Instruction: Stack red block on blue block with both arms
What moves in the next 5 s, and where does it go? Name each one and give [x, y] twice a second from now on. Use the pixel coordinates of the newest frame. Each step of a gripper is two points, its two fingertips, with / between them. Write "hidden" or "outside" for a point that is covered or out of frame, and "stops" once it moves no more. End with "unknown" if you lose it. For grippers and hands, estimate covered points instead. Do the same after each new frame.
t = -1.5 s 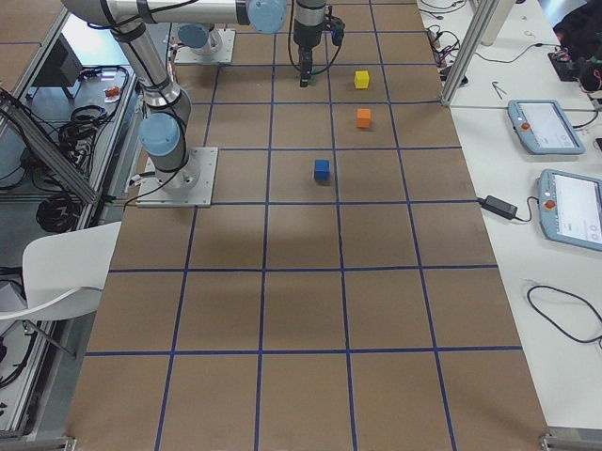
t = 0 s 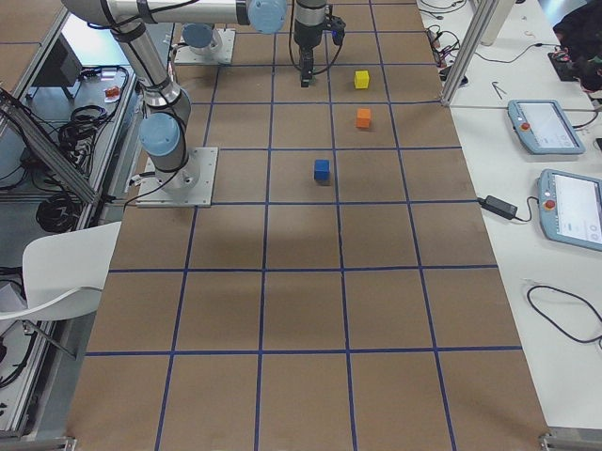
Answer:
red block: hidden hidden hidden hidden hidden hidden hidden hidden [332, 38] [333, 58] [334, 78]
robot's left gripper: outside outside [310, 11]/[309, 22] [305, 24]/[302, 33] [306, 28]/[302, 37] [308, 32]/[305, 38] [312, 26]/[310, 33] [323, 20]/[322, 27] [332, 35]/[332, 42] [332, 69]/[332, 76] [334, 87]/[335, 95]

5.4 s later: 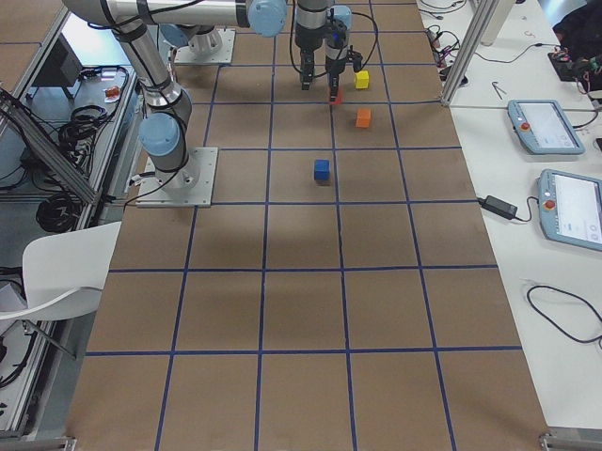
robot's left gripper: [332, 91]/[333, 99] [332, 79]/[333, 93] [339, 25]/[341, 37] outside outside outside outside outside stops
robot's right gripper: [304, 71]/[305, 89] [304, 71]/[305, 90] [302, 74]/[303, 93] [323, 77]/[326, 95] [336, 74]/[339, 90] [338, 77]/[341, 92] [334, 83]/[336, 98] [331, 88]/[334, 103] [331, 89]/[333, 104] [332, 92]/[334, 101] [341, 81]/[343, 90]

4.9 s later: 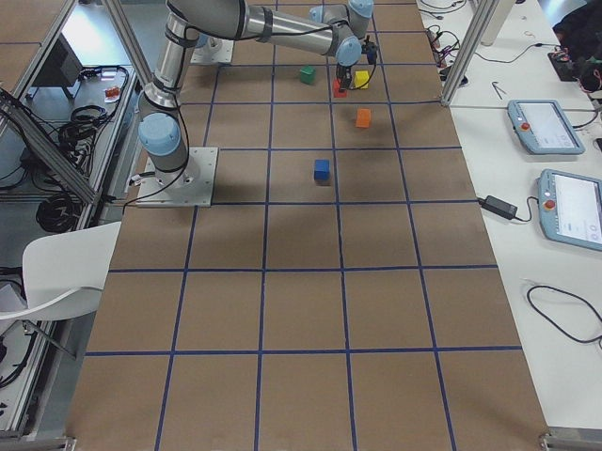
red block: [340, 88] [346, 92] [338, 119] [330, 148] [327, 152] [324, 157] stops
robot's right gripper: [339, 83]/[341, 92] [346, 84]/[347, 95] [338, 111]/[339, 123] [331, 140]/[332, 151] [327, 149]/[328, 161] [325, 151]/[326, 162] [324, 152]/[325, 163] [321, 150]/[322, 165] [324, 140]/[326, 159] [323, 110]/[325, 130] [317, 81]/[318, 100]

